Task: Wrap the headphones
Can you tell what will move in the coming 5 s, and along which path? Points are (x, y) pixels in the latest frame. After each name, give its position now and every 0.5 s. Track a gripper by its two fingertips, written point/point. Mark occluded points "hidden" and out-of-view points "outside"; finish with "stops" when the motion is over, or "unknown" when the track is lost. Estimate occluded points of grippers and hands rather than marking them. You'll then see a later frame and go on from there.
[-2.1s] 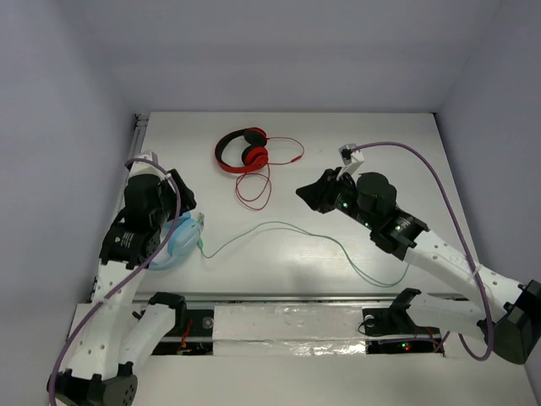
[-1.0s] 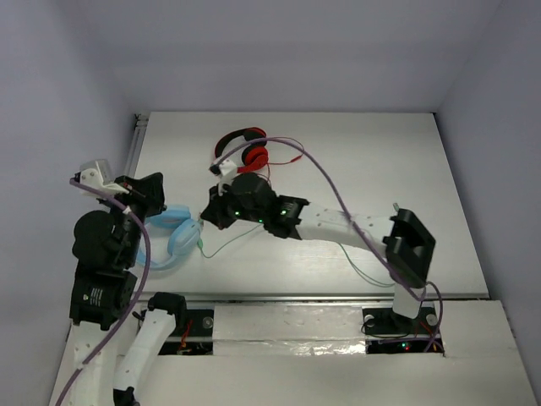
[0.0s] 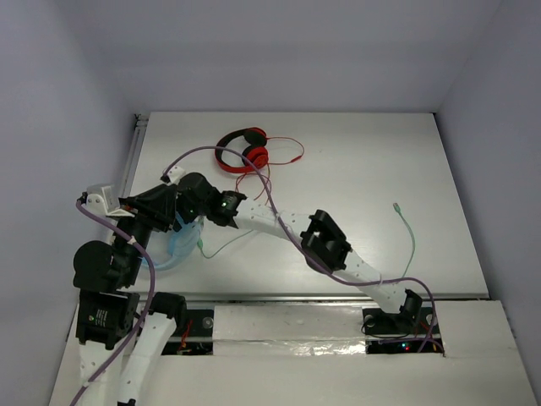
light blue headphones with green cable: (169, 238) (182, 228) (198, 216) (200, 212) (200, 212) (200, 212) (204, 208) (216, 194) (237, 188) (243, 170) (243, 162)
robot's left gripper: (167, 181)/(173, 181) (171, 182)/(180, 181) (173, 182)/(185, 179) (169, 195)/(181, 191) (152, 214)/(176, 203) (155, 223)/(177, 214) (170, 216)/(174, 214) (181, 200)/(182, 200) (204, 190)/(205, 190) (216, 165)/(216, 165) (215, 153)/(216, 153)
robot's right gripper: (169, 223)/(185, 206) (192, 207)/(200, 199) (214, 195)/(223, 182) (232, 179)/(245, 164) (269, 157)/(281, 147) (273, 154)/(286, 144) (271, 156)/(284, 146) (274, 161)/(276, 159) (302, 192)/(314, 169) (300, 225)/(317, 206) (292, 233)/(302, 222)

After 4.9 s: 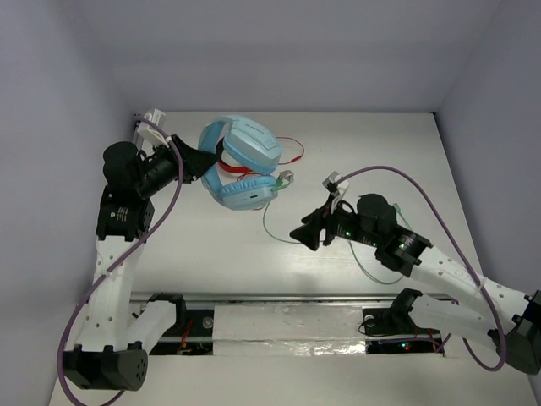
light blue headphones with green cable: (243, 163) (243, 156) (242, 156) (239, 156) (234, 162) (259, 200) (266, 213) (273, 221) (276, 232) (279, 236) (279, 231)
robot's left gripper: (215, 155)/(216, 155) (216, 149)/(216, 149) (216, 149)/(216, 149) (213, 146)/(214, 146) (208, 175)/(208, 175) (225, 196)/(226, 196) (228, 205)/(229, 205) (239, 208)/(240, 208) (243, 215)/(244, 215) (252, 220)/(253, 220) (253, 210)/(254, 210)
robot's right gripper: (290, 233)/(301, 220) (309, 226)/(314, 221) (296, 240)/(306, 228) (294, 236)/(294, 236) (260, 244)/(260, 244) (253, 242)/(253, 242) (274, 213)/(275, 212) (277, 196)/(280, 195) (290, 170)/(294, 168) (311, 178)/(316, 176) (339, 203)/(339, 203)

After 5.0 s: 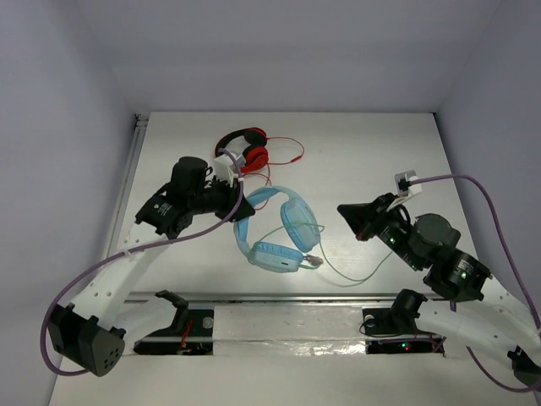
light blue headphones with green cable: (279, 231) (278, 223) (276, 216) (277, 200) (278, 201) (278, 215) (281, 228) (286, 236) (285, 229) (283, 219) (287, 209)
robot's left gripper: (253, 210)/(254, 210) (251, 203)/(252, 203) (249, 195)/(249, 195) (249, 182)/(250, 183) (252, 184)/(252, 185) (252, 200)/(253, 200) (255, 215)/(256, 215) (263, 216)/(263, 217) (261, 205)/(262, 206) (255, 198)/(256, 199) (259, 186)/(259, 186)
robot's right gripper: (339, 203)/(339, 203) (309, 233)/(326, 227) (330, 224)/(330, 224) (311, 238)/(329, 231) (303, 226)/(317, 219) (327, 205)/(327, 205) (327, 180)/(327, 180) (315, 180)/(315, 180) (316, 199)/(316, 199) (309, 202)/(309, 202) (293, 225)/(304, 221)

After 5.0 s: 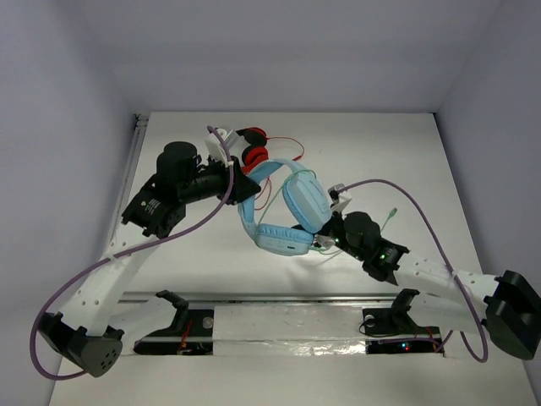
light blue headphones with green cable: (287, 209) (288, 200) (290, 182) (291, 169) (277, 171) (270, 184) (283, 217) (293, 249) (296, 250) (299, 246) (292, 247)
robot's left gripper: (259, 186)/(259, 186) (260, 176)/(261, 176) (261, 162)/(262, 162) (266, 156)/(266, 156) (240, 170)/(241, 169) (228, 185)/(229, 184) (242, 219)/(244, 219) (257, 230)/(258, 231) (262, 229)/(263, 229) (264, 223)/(265, 224) (266, 223)/(267, 223)
robot's right gripper: (293, 225)/(304, 221) (302, 241)/(313, 239) (304, 247)/(315, 247) (301, 262)/(301, 262) (271, 286)/(271, 286) (252, 294)/(253, 294) (258, 285)/(258, 285) (304, 246)/(304, 246) (312, 230)/(313, 230) (325, 215)/(328, 214) (341, 196)/(345, 195)

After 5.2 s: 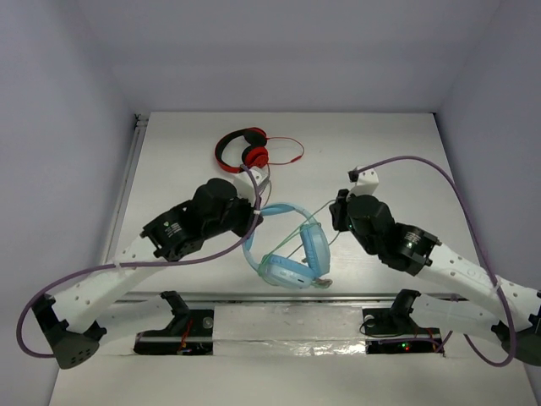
light blue headphones with green cable: (289, 248) (289, 238) (294, 228) (297, 226) (299, 223) (302, 217) (299, 196) (295, 186) (293, 199) (296, 209) (299, 233)
robot's left gripper: (260, 217)/(261, 218) (260, 206)/(261, 207) (264, 199)/(265, 199) (266, 196)/(267, 196) (267, 195)/(268, 195) (267, 190)/(268, 190) (263, 184)/(264, 184) (260, 180)/(261, 180) (260, 201)/(261, 200) (261, 213)/(263, 212) (260, 235)/(261, 235)
robot's right gripper: (334, 203)/(337, 202) (320, 217)/(324, 217) (315, 222)/(320, 222) (309, 223)/(315, 222) (307, 224)/(312, 222) (310, 227)/(310, 227) (303, 230)/(303, 230) (291, 240)/(291, 240) (286, 242)/(286, 242) (287, 240)/(288, 242) (281, 252)/(289, 259)

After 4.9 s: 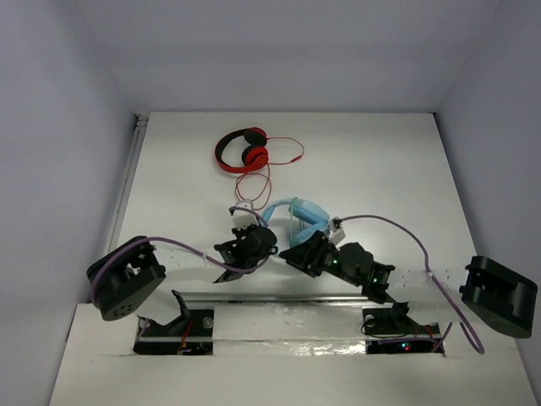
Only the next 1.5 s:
light blue headphones with green cable: (298, 228) (302, 243) stops
robot's left gripper: (261, 230)/(262, 230) (267, 239)/(268, 239) (253, 226)/(277, 225) (220, 190)/(247, 186)
robot's right gripper: (282, 250)/(289, 256) (287, 238)/(300, 242) (356, 210)/(363, 211) (392, 189)/(412, 197)

